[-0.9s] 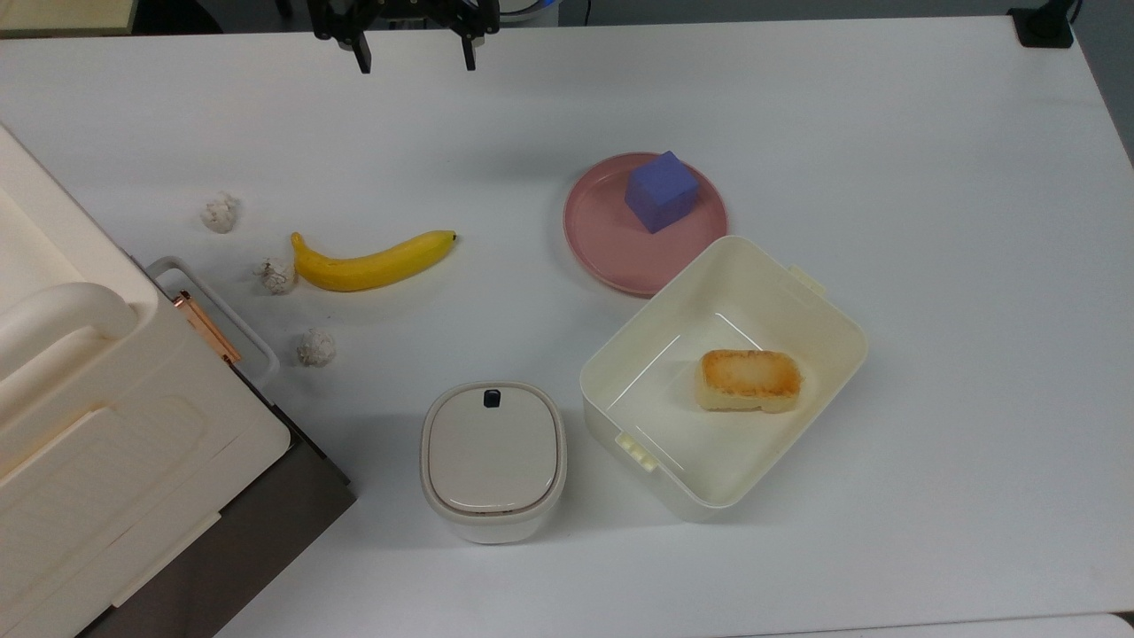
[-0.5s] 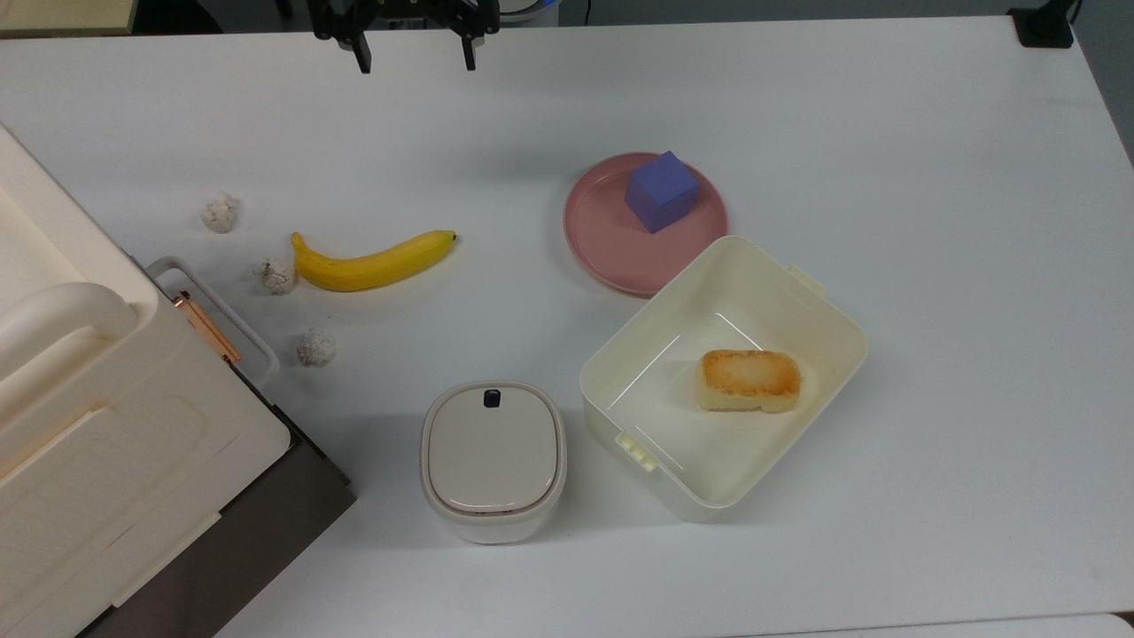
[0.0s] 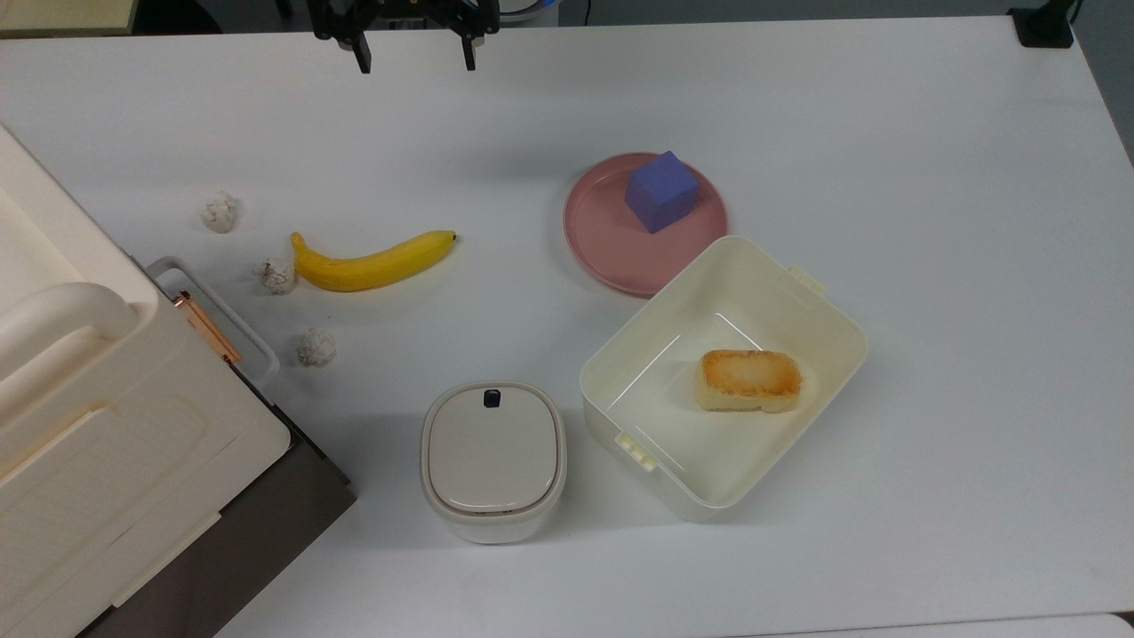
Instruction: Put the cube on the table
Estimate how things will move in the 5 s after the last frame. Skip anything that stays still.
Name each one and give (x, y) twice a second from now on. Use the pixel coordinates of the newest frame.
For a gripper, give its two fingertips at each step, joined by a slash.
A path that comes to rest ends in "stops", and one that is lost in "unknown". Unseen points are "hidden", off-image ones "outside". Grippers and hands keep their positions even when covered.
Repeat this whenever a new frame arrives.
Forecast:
blue cube: (663, 191) (663, 191) (663, 191) (663, 191) (663, 191) (663, 191) (663, 192) (661, 196) (653, 202) (646, 209) (600, 219)
gripper: (371, 65)/(466, 62) (382, 71)/(476, 65) (445, 87)/(533, 71) (510, 96)/(590, 72) (540, 112)/(616, 84) (572, 140)/(642, 110) (613, 171)/(678, 145) (619, 183)/(683, 159) (618, 186)/(677, 168) (627, 187)/(659, 179) (578, 194)/(613, 190)

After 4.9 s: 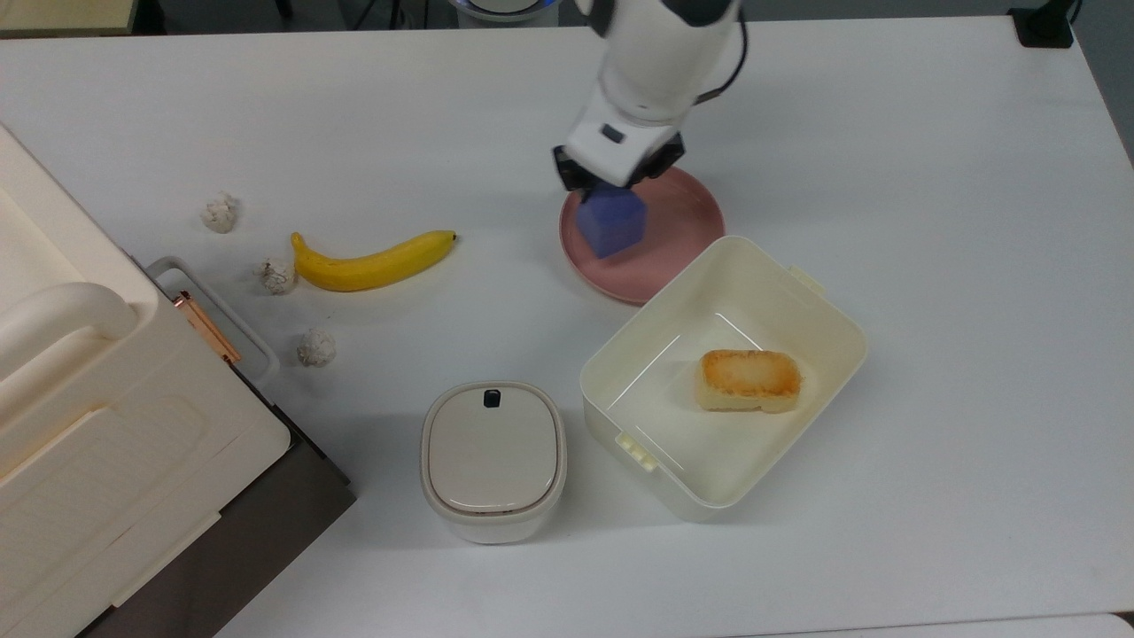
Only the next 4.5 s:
blue cube: (610, 218) (516, 230) (458, 261) (446, 299) (445, 312) stops
gripper: (587, 193)/(622, 189) (485, 200)/(523, 201) (426, 243)/(466, 246) (414, 245)/(490, 251) (403, 207)/(487, 215) (350, 134)/(442, 147) (388, 117)/(482, 126) (387, 89)/(483, 94) stops

